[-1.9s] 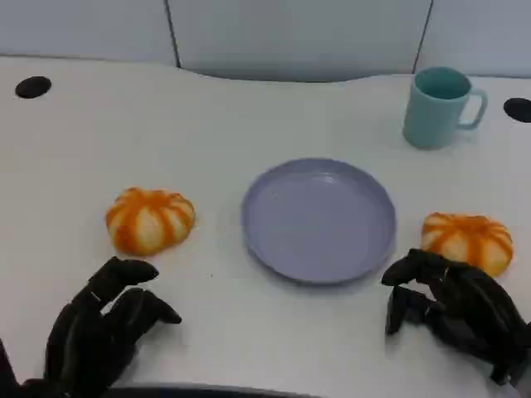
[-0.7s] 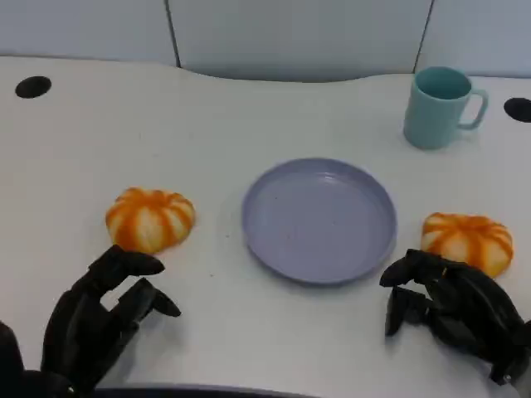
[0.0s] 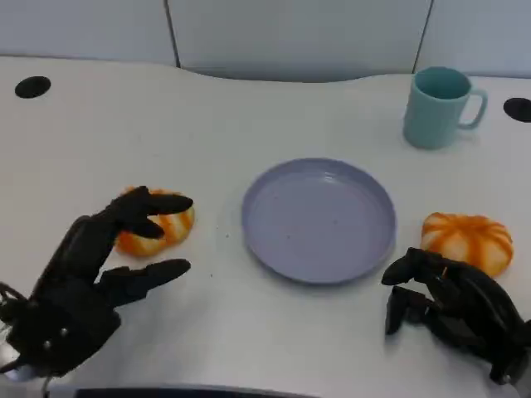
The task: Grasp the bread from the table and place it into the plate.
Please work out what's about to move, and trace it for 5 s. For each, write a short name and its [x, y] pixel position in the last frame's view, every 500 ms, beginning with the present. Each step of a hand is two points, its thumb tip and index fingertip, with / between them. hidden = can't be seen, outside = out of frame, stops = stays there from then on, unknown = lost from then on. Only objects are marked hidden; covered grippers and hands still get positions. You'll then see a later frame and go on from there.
orange-striped bread roll: [150, 221] [150, 221] [150, 221] [150, 221] [151, 221] [153, 221] [157, 227] [161, 227] [168, 205] [200, 165] [263, 165]
left robot hand: [188, 265]/[192, 202] [170, 251]/[179, 162] [152, 240]/[155, 156] [154, 250]/[156, 178] [161, 261]/[164, 196] [163, 265]/[165, 202] [163, 263]/[165, 208] [164, 261]/[167, 207] [172, 241]/[173, 187] [205, 204]/[203, 154] [259, 206]/[264, 156]

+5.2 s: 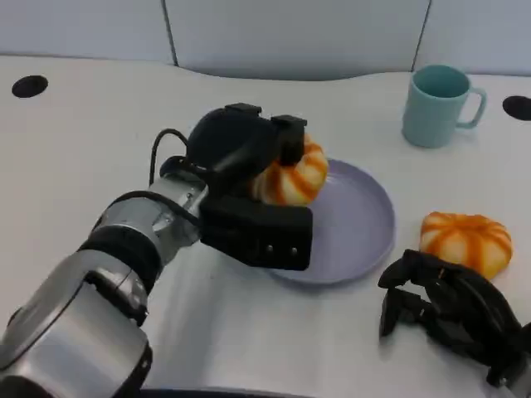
orange-striped bread roll: [288, 171] [306, 190] [293, 219] [297, 226] stops
left robot hand: [280, 213]/[290, 162] [296, 232]/[310, 180] [292, 248]/[311, 189] [301, 245]/[331, 163] [278, 220]/[294, 140] [254, 196]/[257, 116] [231, 228]/[219, 164] [209, 275]/[180, 229] [194, 306]/[160, 267] [187, 311]/[154, 274] [183, 317]/[159, 279]
right robot hand: [383, 335]/[380, 285] [377, 336]/[374, 285] [371, 335]/[368, 284] [371, 336]/[368, 284] [373, 334]/[370, 282] [375, 331]/[371, 279] [376, 332]/[372, 280] [378, 332]/[372, 281] [380, 334]/[374, 282] [386, 333]/[380, 282] [390, 332]/[384, 280]

